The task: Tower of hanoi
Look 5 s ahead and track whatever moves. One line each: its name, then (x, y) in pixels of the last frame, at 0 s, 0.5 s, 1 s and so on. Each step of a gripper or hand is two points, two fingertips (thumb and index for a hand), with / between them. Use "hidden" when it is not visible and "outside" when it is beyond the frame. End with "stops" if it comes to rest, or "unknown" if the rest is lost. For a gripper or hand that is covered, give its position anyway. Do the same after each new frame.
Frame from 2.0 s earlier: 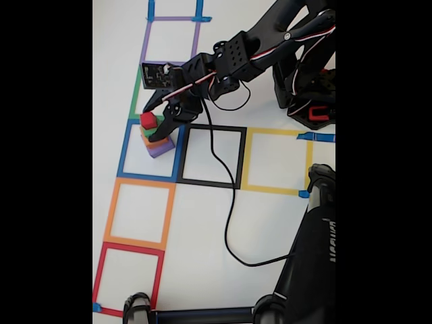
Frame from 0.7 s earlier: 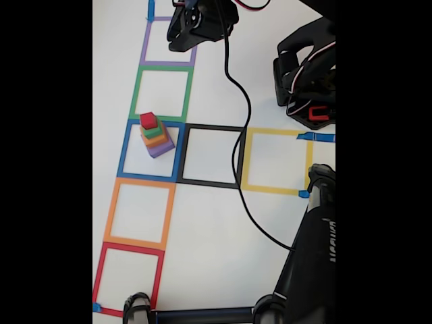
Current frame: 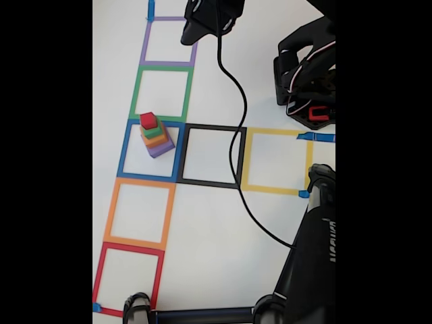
black robot gripper: (182, 43)/(184, 37) (189, 56)/(190, 51) (195, 70)/(196, 65) (201, 84)/(203, 79) (211, 88)/(210, 83) (219, 89)/(219, 84) (222, 90)/(223, 87) (222, 90)/(229, 92) stops

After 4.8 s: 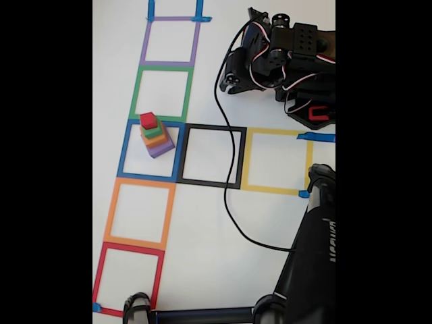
small red cube: (149, 121) (149, 121) (149, 121) (149, 121) (149, 121) (149, 121) (149, 121) (149, 121) (149, 122) (151, 127) (143, 112)
green block: (153, 128) (153, 128) (153, 128) (153, 128) (153, 128) (153, 128) (153, 128) (153, 128) (153, 129) (154, 133) (145, 118)
orange block: (155, 136) (155, 136) (155, 136) (155, 136) (155, 136) (155, 136) (155, 136) (155, 136) (155, 136) (156, 140) (148, 125)
large purple block: (159, 142) (159, 142) (159, 142) (159, 142) (159, 142) (159, 142) (159, 142) (159, 142) (159, 143) (160, 143) (151, 128)
human hand: outside outside outside outside outside outside outside outside (176, 120)/(134, 138) (172, 129)/(139, 148) (162, 120)/(133, 136)

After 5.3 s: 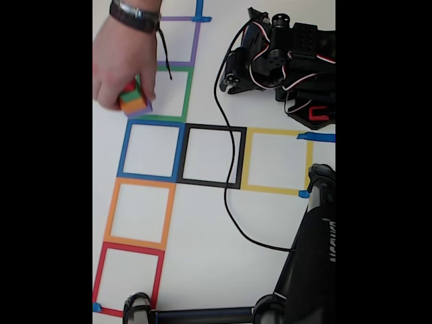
small red cube: (128, 84) (145, 56) (163, 27) (166, 22) (167, 22) (164, 20) (163, 21) stops
green block: (130, 92) (147, 63) (163, 34) (167, 29) (167, 29) (165, 28) stops
orange block: (133, 101) (149, 71) (164, 42) (168, 37) stops
large purple block: (137, 104) (152, 75) (167, 47) (170, 42) stops
human hand: (151, 99)/(118, 108) (164, 73)/(134, 77) (178, 48)/(150, 47) (182, 43)/(154, 42) (182, 44)/(155, 45) (179, 43)/(153, 41) (179, 39)/(152, 37) (180, 34)/(151, 32) (180, 32)/(151, 29) outside outside

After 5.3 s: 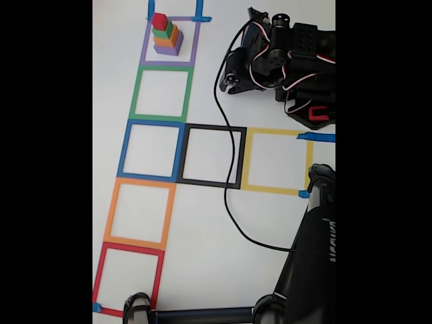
black robot gripper: (222, 90)/(229, 92) (222, 90)/(229, 92) (222, 90)/(229, 92) (222, 90)/(229, 92) (222, 90)/(229, 92) (222, 90)/(229, 92) (222, 90)/(229, 92) (222, 90)/(229, 92) (217, 78)/(223, 80) (185, 18)/(190, 18) outside

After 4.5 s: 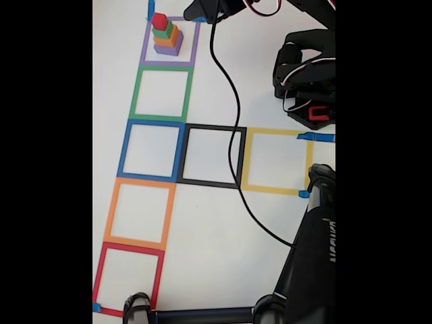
black robot gripper: (185, 18)/(190, 18) outside (160, 4)/(171, 0) (137, 21)/(154, 2) (142, 28)/(157, 3) (146, 27)/(162, 1) (147, 33)/(163, 3) (146, 39)/(161, 8) (146, 41)/(161, 10) (149, 38)/(163, 13) (153, 31)/(161, 15)

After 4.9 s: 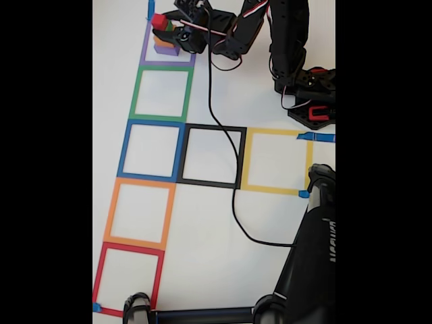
small red cube: (159, 22) (156, 23) (147, 15) (133, 0) hidden (172, 44) (171, 63) (170, 81) (167, 85) (168, 85) (172, 88)
black robot gripper: (153, 31)/(162, 15) (151, 31)/(159, 16) (144, 22)/(151, 11) (133, 6)/(140, 0) outside (169, 55)/(176, 36) (168, 72)/(174, 55) (167, 90)/(171, 74) (165, 93)/(169, 78) (166, 93)/(170, 78) (168, 99)/(172, 80)

